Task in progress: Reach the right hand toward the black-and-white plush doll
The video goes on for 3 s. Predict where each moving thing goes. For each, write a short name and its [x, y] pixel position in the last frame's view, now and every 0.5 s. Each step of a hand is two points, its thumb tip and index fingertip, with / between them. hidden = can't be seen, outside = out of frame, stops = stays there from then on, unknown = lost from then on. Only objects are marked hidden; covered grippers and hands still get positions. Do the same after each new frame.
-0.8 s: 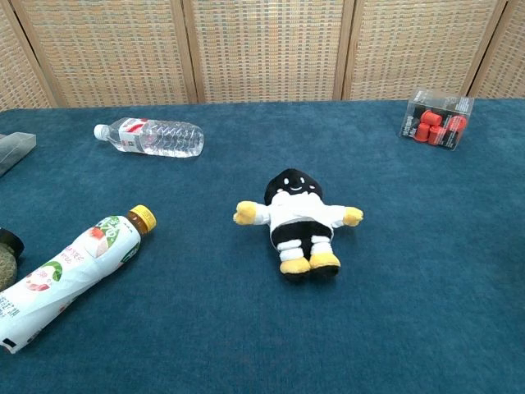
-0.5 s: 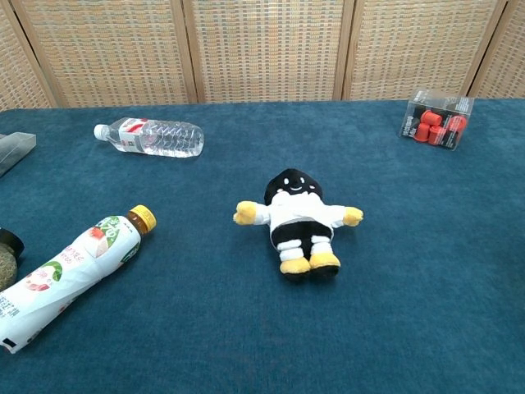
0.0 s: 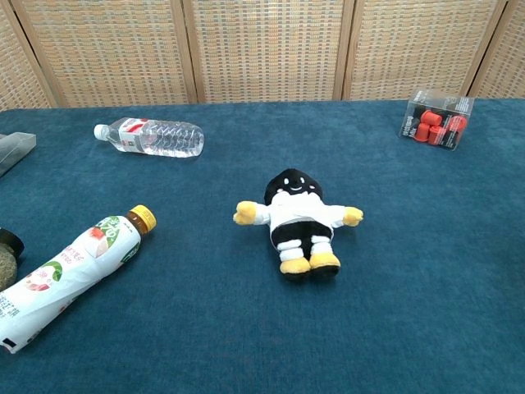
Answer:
right robot hand: outside [523, 174]/[495, 121] [441, 207]/[419, 163] [396, 219]/[377, 180] [376, 223]/[360, 188] [360, 226]/[347, 195] [352, 226]/[343, 203]

